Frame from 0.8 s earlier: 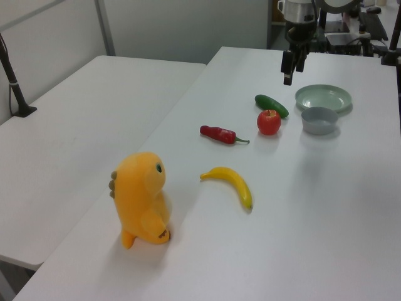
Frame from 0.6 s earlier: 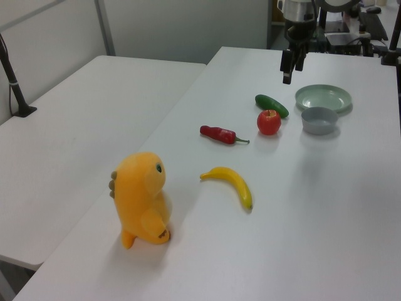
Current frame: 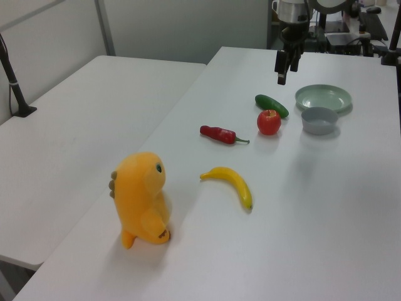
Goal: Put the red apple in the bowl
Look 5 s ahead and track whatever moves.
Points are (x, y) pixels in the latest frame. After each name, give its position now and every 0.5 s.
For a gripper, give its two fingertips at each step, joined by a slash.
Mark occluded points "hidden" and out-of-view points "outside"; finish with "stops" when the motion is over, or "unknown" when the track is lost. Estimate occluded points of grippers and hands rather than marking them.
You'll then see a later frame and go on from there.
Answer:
red apple: (269, 122) (269, 122) (269, 122) (269, 122) (269, 122) (269, 122) (269, 120) (276, 101) (309, 98) (324, 108) (324, 113)
gripper: (293, 72)/(282, 85) (292, 75)/(281, 87) (284, 77)/(272, 88) (279, 92)/(267, 104) (276, 104)/(265, 118) (275, 109)/(265, 124) (274, 113)/(267, 124) (277, 93)/(270, 103) (312, 83)/(309, 95) (328, 101)/(326, 112) (325, 104)/(324, 115)

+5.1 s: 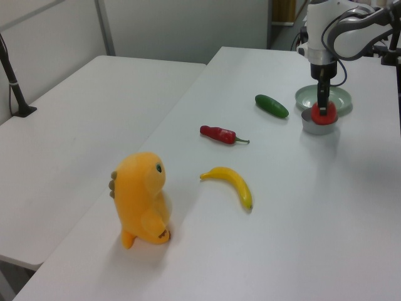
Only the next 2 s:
gripper: (325, 102)/(324, 115) (323, 96)/(320, 111) (307, 77)/(294, 88) (297, 81)/(284, 93) (299, 87)/(290, 101)

